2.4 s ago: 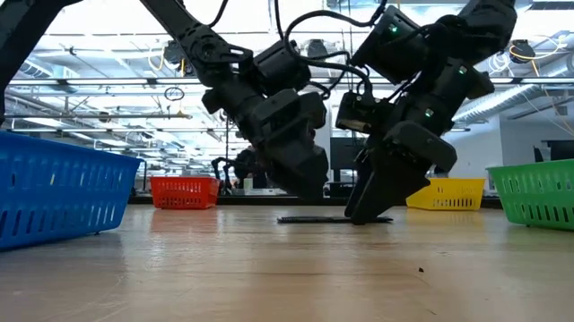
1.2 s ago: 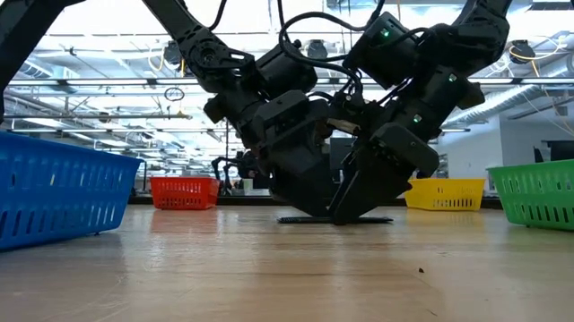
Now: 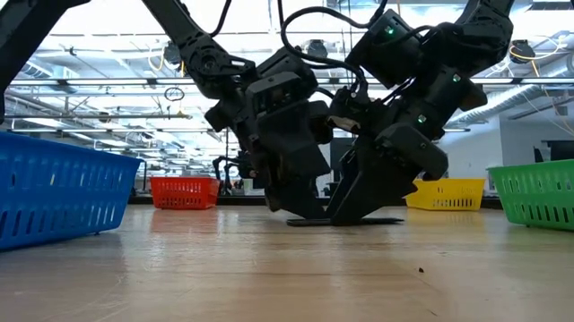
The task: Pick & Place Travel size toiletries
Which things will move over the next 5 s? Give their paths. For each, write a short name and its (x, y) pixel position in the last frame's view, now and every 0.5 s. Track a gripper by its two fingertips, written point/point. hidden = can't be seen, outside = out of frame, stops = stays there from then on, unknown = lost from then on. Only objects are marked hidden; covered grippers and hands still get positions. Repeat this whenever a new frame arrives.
black comb: (345, 222) (347, 218) (348, 215) (349, 211) (351, 201) (334, 183) (320, 174) (307, 164) (305, 162) (273, 122) (197, 165)
robot's left gripper: (320, 221)/(316, 167) (333, 204)/(327, 141) (333, 203)/(326, 140) (323, 201)/(321, 153) (316, 152)/(315, 119) (304, 163)/(307, 156) (307, 161)/(310, 154) (306, 160)/(307, 159) (299, 164)/(299, 164) (262, 123)/(262, 123) (188, 162)/(188, 162)
robot's right gripper: (361, 249)/(353, 238) (361, 249)/(352, 238) (361, 248)/(355, 242) (360, 239)/(360, 239) (338, 202)/(338, 202) (320, 179)/(320, 179) (308, 156)/(308, 156) (308, 156)/(308, 156) (307, 154)/(307, 154) (339, 118)/(338, 121) (357, 80)/(359, 86)

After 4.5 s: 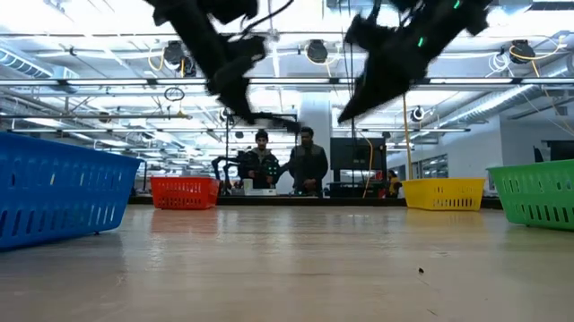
black comb: (273, 122) (197, 165) (193, 174) hidden hidden hidden hidden hidden hidden hidden hidden
robot's left gripper: (262, 123)/(262, 123) (188, 162)/(188, 162) (190, 174)/(192, 174) (194, 179)/(198, 178) (194, 176)/(206, 173) (186, 51)/(189, 40) (137, 61)/(127, 47) (98, 72)/(72, 55) (72, 65)/(35, 45) stops
robot's right gripper: (339, 118)/(338, 121) (357, 80)/(359, 86) (353, 78)/(357, 86) (353, 77)/(356, 85) (353, 77)/(356, 85) (390, 45)/(390, 60) (446, 42)/(431, 68) (455, 65)/(437, 88) (460, 61)/(438, 84) stops

